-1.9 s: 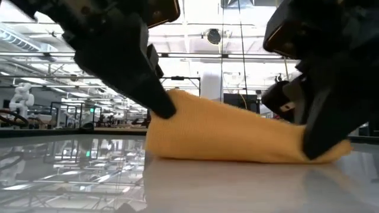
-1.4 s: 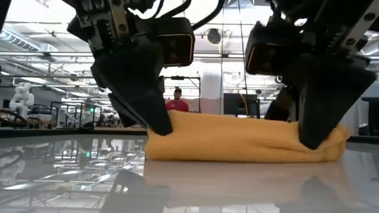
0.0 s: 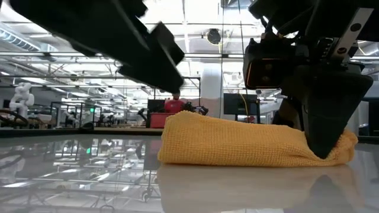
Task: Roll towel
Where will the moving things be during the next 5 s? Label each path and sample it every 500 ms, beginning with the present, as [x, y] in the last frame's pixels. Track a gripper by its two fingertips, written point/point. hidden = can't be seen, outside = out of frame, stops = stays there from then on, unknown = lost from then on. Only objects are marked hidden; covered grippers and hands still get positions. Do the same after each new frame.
yellow towel: [255, 143] [252, 147] [254, 147] [265, 142] [272, 137] [267, 140] [271, 142] [286, 131] [290, 133] [289, 135] [290, 139]
robot's left gripper: [173, 85]/[128, 54] [183, 141]/[152, 135] [184, 157]/[171, 160] [178, 155]/[178, 155] [190, 133]/[189, 133] [191, 123]/[191, 122] [186, 114]/[186, 114] [209, 98]/[208, 90] [208, 83]/[202, 64] [195, 60]/[175, 54] [216, 109]/[185, 118]
robot's right gripper: [315, 165]/[314, 166] [309, 164]/[308, 164] [308, 160]/[308, 161] [337, 77]/[316, 100] outside/[329, 88] [356, 166]/[308, 147] [330, 169]/[327, 169] [368, 142]/[367, 143] [361, 133]/[361, 134] [362, 142]/[362, 142] [354, 143]/[354, 143]

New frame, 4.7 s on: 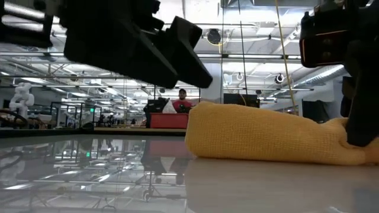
yellow towel: [288, 136] [292, 139] [299, 134] [296, 128] [293, 127] [278, 138] [282, 137] [305, 135] [305, 138] [306, 138] [312, 129]
robot's left gripper: [207, 81]/[174, 79] [221, 127]/[197, 138] [214, 144]/[208, 147] [203, 122]/[202, 121] [205, 108]/[204, 107] [198, 115]/[198, 112] [208, 119]/[205, 107] [226, 70]/[212, 47] [221, 84]/[195, 87] [226, 136]/[192, 145] [218, 153]/[216, 153]
robot's right gripper: [353, 142]/[353, 142] [354, 142]/[354, 143] [346, 121]/[344, 127] outside outside/[350, 81] [369, 152]/[329, 136] [349, 157]/[347, 156] outside outside outside outside

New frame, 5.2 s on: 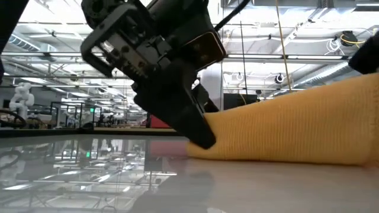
yellow towel: [314, 125] [288, 135] [278, 135] [270, 134] [262, 135] [253, 136] [246, 135] [243, 131] [246, 134] [257, 137] [277, 130]
robot's left gripper: [200, 156]/[198, 155] [162, 155]/[161, 153] [156, 142]/[155, 140] [190, 138]/[191, 134] [189, 141]/[190, 137] [183, 144]/[184, 141] [182, 144]/[183, 141] [199, 113]/[199, 90] [187, 98]/[173, 91] [207, 115]/[189, 125] [199, 148]/[186, 157]
robot's right gripper: outside outside [319, 153]/[316, 152] [287, 143]/[285, 140] [310, 43]/[297, 51] [331, 114]/[304, 106] [305, 151]/[293, 137] [305, 158]/[304, 157] [312, 153]/[312, 153] [318, 153]/[318, 153] [326, 123]/[325, 123]

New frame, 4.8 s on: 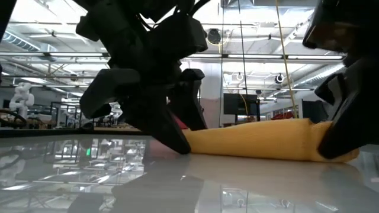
yellow towel: [268, 140] [281, 124] [275, 123] [263, 126] [252, 130] [246, 131] [242, 131] [238, 131] [241, 130] [235, 129] [224, 128]
robot's left gripper: [206, 137]/[187, 153] [193, 152]/[191, 153] [193, 113]/[193, 112] [183, 136]/[182, 135] [185, 125]/[182, 108] [194, 90]/[180, 66] [205, 85]/[181, 84] [202, 136]/[186, 142] [199, 151]/[196, 151] [192, 139]/[189, 136] [190, 127]/[187, 122]
robot's right gripper: [326, 152]/[326, 152] [335, 86]/[327, 90] outside/[346, 59] [340, 127]/[305, 114] [307, 152]/[305, 151] [309, 136]/[309, 136] [284, 100]/[284, 100] [273, 112]/[272, 113] [283, 96]/[276, 112] [314, 46]/[284, 60] [294, 129]/[270, 115]

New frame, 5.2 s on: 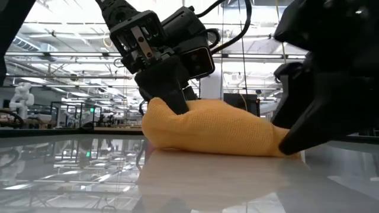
yellow towel: [219, 128] [220, 128] [220, 127] [238, 135] [231, 132] [216, 132] stops
robot's left gripper: [187, 125]/[184, 119] [194, 114]/[184, 89] [191, 91]/[161, 75] [198, 143]/[183, 143] [198, 144]/[195, 140] [196, 133]/[199, 124] [179, 48]/[177, 35] [141, 30]/[139, 19] [117, 58]/[116, 46] [108, 80]/[108, 68] [106, 89]/[107, 79]
robot's right gripper: [284, 146]/[269, 133] [279, 157]/[278, 156] [275, 145]/[275, 145] [279, 138]/[277, 139] [293, 61]/[281, 76] [299, 46]/[290, 58] outside/[300, 3] outside/[310, 2] [312, 32]/[308, 43] [310, 60]/[309, 70] [309, 66]/[308, 74]

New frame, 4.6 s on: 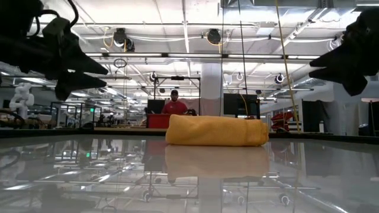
robot's left gripper: [107, 84]/[108, 72] [106, 90]/[107, 79] stops
robot's right gripper: [310, 64]/[309, 73] [308, 66]/[308, 74] [310, 66]/[308, 74] [320, 64]/[314, 74] stops

